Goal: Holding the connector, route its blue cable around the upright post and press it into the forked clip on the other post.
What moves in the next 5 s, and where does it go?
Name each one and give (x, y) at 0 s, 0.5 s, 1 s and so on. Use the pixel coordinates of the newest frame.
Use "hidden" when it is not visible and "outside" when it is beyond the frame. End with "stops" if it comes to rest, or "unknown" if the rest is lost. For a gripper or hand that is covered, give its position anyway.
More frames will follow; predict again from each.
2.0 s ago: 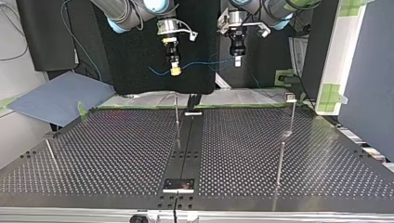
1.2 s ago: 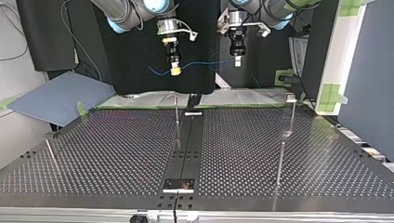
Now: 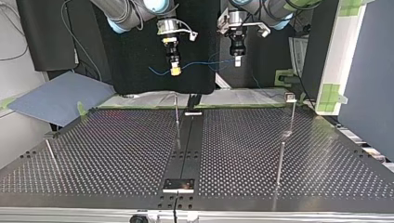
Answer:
robot's left gripper: (237, 64) (237, 64) (237, 64) (237, 64) (237, 64) (237, 64) (237, 64) (236, 60) (237, 59) (237, 59) (229, 63)
robot's right gripper: (176, 71) (176, 71) (176, 71) (176, 71) (176, 71) (176, 71) (176, 71) (176, 71) (179, 70) (186, 68) (186, 76)

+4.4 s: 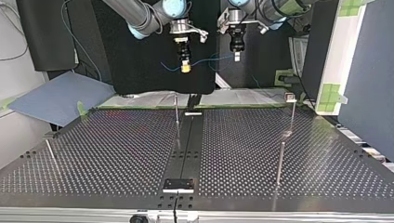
blue cable: (214, 60) (213, 67) (212, 74) (212, 81) (214, 90) (220, 102) (227, 113) (237, 124) (245, 137) (247, 149) (245, 152)
robot's left gripper: (237, 59) (232, 62) (229, 73) (236, 79) (248, 86) (266, 99) (294, 120) (317, 138) (326, 159) (340, 169) (344, 173)
robot's right gripper: (186, 67) (186, 72) (185, 83) (182, 90) (179, 104) (185, 117) (193, 126) (193, 132) (198, 142) (197, 153) (192, 154)

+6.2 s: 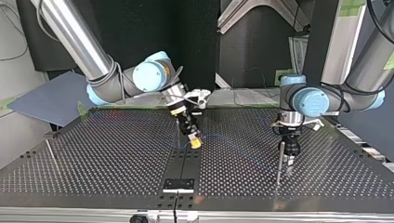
blue cable: (231, 144) (234, 135) (236, 128) (235, 122) (234, 118) (233, 116) (232, 114) (231, 114) (230, 114) stops
robot's right gripper: (197, 140) (201, 124) (200, 113) (200, 103) (197, 94) (193, 85) (186, 79) (176, 78) (169, 77) (169, 77) (163, 81)

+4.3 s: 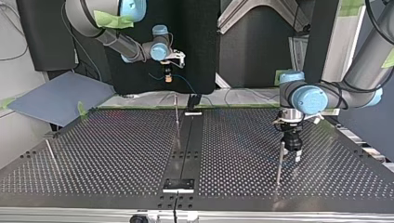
blue cable: (230, 114) (228, 114) (227, 113) (225, 113) (225, 113) (224, 113) (224, 113) (225, 113) (225, 113) (225, 112) (226, 107)
robot's right gripper: (169, 77) (166, 80) (161, 81) (157, 79) (154, 80) (153, 82) (155, 83) (157, 82) stops

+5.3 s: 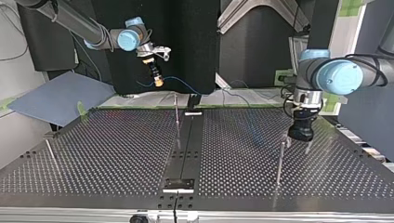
robot's left gripper: (299, 148) (319, 146) (353, 157) (387, 160) (359, 135) (307, 110) (304, 92) (309, 80) (311, 70) (297, 81) (278, 92)

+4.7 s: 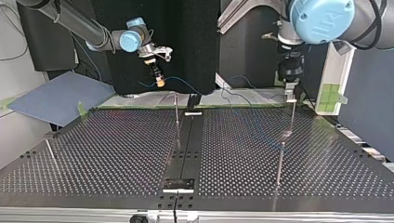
blue cable: (227, 100) (227, 100) (227, 100) (227, 100) (227, 100) (227, 100) (227, 101) (226, 102) (225, 104) (225, 107) (225, 109)
robot's left gripper: (288, 86) (271, 96) (249, 108) (247, 117) (253, 128) (255, 130) (254, 128) (257, 129) (256, 133) (259, 143) (268, 153)

